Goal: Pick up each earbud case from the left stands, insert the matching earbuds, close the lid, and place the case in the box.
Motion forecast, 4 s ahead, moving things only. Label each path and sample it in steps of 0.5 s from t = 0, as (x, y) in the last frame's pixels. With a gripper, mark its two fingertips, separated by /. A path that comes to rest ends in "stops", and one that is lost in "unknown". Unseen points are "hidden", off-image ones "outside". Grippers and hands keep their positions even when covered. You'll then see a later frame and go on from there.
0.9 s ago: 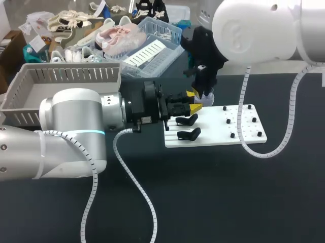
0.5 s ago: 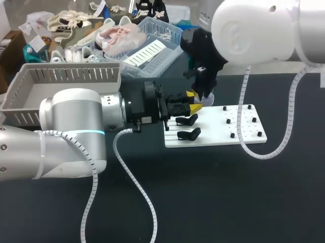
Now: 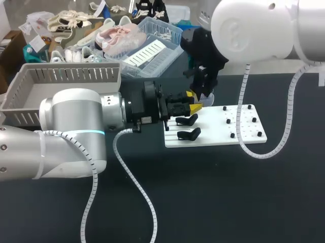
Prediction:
lavender earbud case: (204, 97) (204, 97) (204, 97) (204, 97) (204, 98) (204, 99) (199, 96) (159, 82) (115, 82)
robot's left gripper: (199, 98)/(201, 105) (199, 98)/(201, 105) (199, 98)/(201, 105) (199, 98)/(201, 105) (199, 98)/(201, 106) (199, 98)/(201, 105) (194, 95)/(196, 102) (154, 81)/(157, 87) (110, 81)/(114, 88)
robot's right gripper: (199, 98)/(205, 95) (199, 89)/(208, 85) (209, 79)/(219, 75) (206, 81)/(215, 78) (205, 84)/(214, 81) (206, 88)/(215, 85) (215, 89)/(225, 87) (224, 102)/(235, 101) (223, 104)/(234, 103)

